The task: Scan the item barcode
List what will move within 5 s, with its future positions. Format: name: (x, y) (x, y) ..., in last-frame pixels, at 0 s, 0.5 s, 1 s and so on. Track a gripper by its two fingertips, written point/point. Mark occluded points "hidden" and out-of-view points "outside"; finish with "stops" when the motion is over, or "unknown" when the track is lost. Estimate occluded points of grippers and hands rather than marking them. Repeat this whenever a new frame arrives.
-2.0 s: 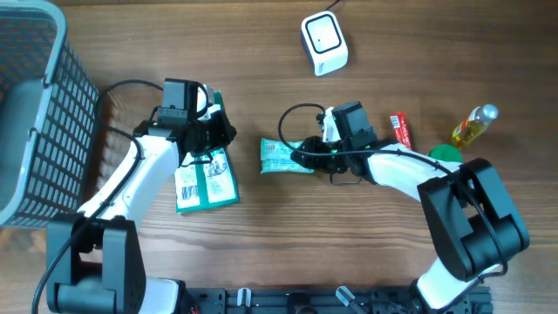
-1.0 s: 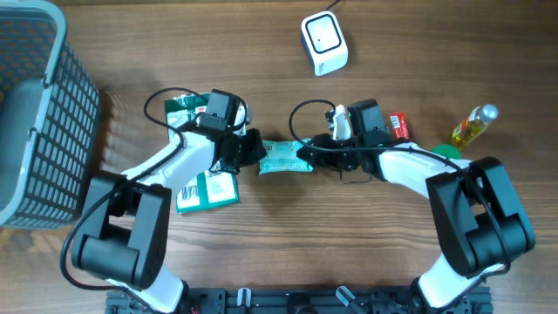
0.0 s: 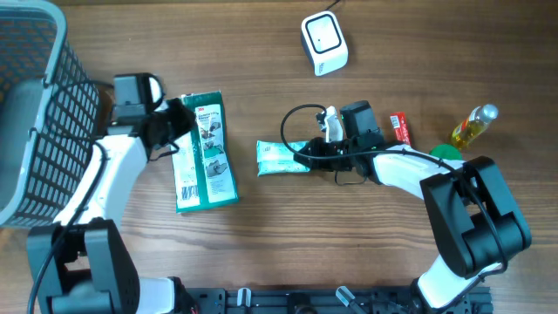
small mint-green wipes packet: (283, 157) (292, 139) (310, 92) (330, 38) hidden hidden hidden (345, 159) (360, 168) (376, 178) (390, 173)
long red stick pack: (404, 144) (404, 144) (404, 144) (404, 144) (404, 144) (404, 144) (404, 144) (404, 144) (405, 143) (406, 143) (415, 133)
robot's left gripper: (186, 120)/(192, 116) (169, 128)/(200, 108) stops
robot's right gripper: (296, 158)/(298, 158) (292, 138)/(293, 138) (344, 60)/(345, 59) (343, 23)/(344, 22) (335, 27)/(335, 26) (324, 55)/(324, 55) (340, 70)/(340, 69) (347, 170)/(348, 169) (326, 144)/(339, 141) (342, 185)/(351, 185) (361, 174)/(378, 175)

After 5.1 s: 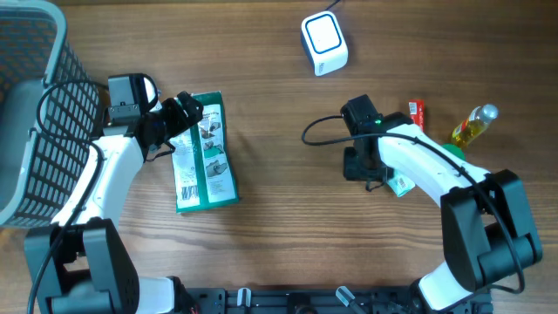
large green 3M package: (201, 152) (201, 152) (201, 152) (210, 153) (238, 157) (265, 161) (274, 162) (281, 162) (278, 161) (276, 159) (276, 156)
robot's left gripper: (169, 128)/(200, 108) (169, 128)/(200, 108) (157, 129)/(191, 109) (174, 139)/(176, 138) (233, 142)/(235, 141) (248, 145)/(249, 145) (254, 147)/(255, 147) (262, 150)/(264, 149) (257, 146)/(258, 146) (257, 146)/(258, 146) (208, 117)/(215, 114)
robot's right gripper: (352, 174)/(368, 175) (296, 157)/(320, 158) (296, 155)/(321, 156) (296, 155)/(321, 156) (296, 155)/(322, 156) (287, 155)/(310, 159) (277, 160)/(299, 166) (266, 162)/(281, 164) (271, 162)/(285, 164) (275, 156)/(279, 157) (276, 155)/(277, 155)

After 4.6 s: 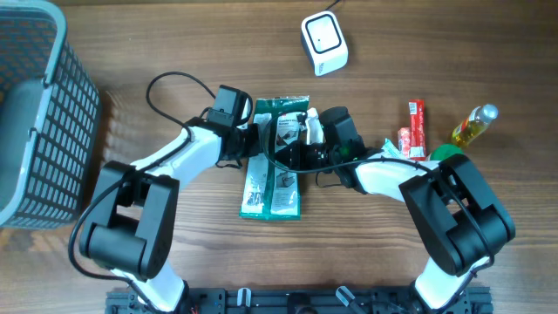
large green 3M package: (276, 158) (276, 156) (282, 119) (299, 56) (305, 17) (301, 15) (310, 26) (314, 24) (332, 113) (315, 159) (309, 167)
robot's left gripper: (255, 145)/(258, 145) (184, 119)/(205, 109) (169, 122)/(204, 106) stops
robot's right gripper: (277, 156)/(277, 157) (276, 154)/(276, 154) (283, 117)/(284, 116) (303, 42)/(303, 42) (294, 9)/(295, 8) (293, 17)/(293, 17) (291, 22)/(293, 21) (287, 14)/(288, 13) (330, 101)/(333, 100) (322, 146)/(339, 144) (331, 160)/(345, 159)

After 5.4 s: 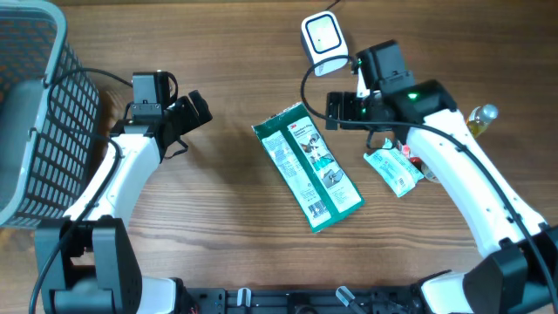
robot's left gripper: (169, 123)/(204, 106) (169, 123)/(204, 106) (169, 123)/(204, 106) (169, 123)/(204, 106) (169, 123)/(204, 106) (169, 123)/(204, 106) (169, 123)/(204, 106) (169, 123)/(204, 106) (108, 96)/(156, 82) (83, 213)/(137, 211) (84, 165)/(137, 170)
robot's right gripper: (328, 113)/(370, 114) (327, 114)/(370, 114) (356, 94)/(408, 89) (411, 144)/(471, 131) (400, 163)/(456, 147) (389, 165)/(433, 159) stops

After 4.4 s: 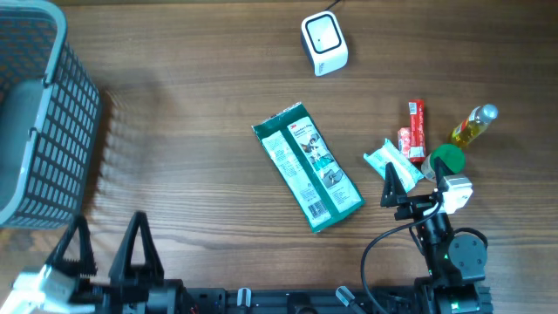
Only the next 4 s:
robot's left gripper: (83, 208)/(137, 205) (88, 172)/(140, 174) (118, 152)/(162, 155) (143, 165)/(184, 159) (150, 165)/(195, 165) stops

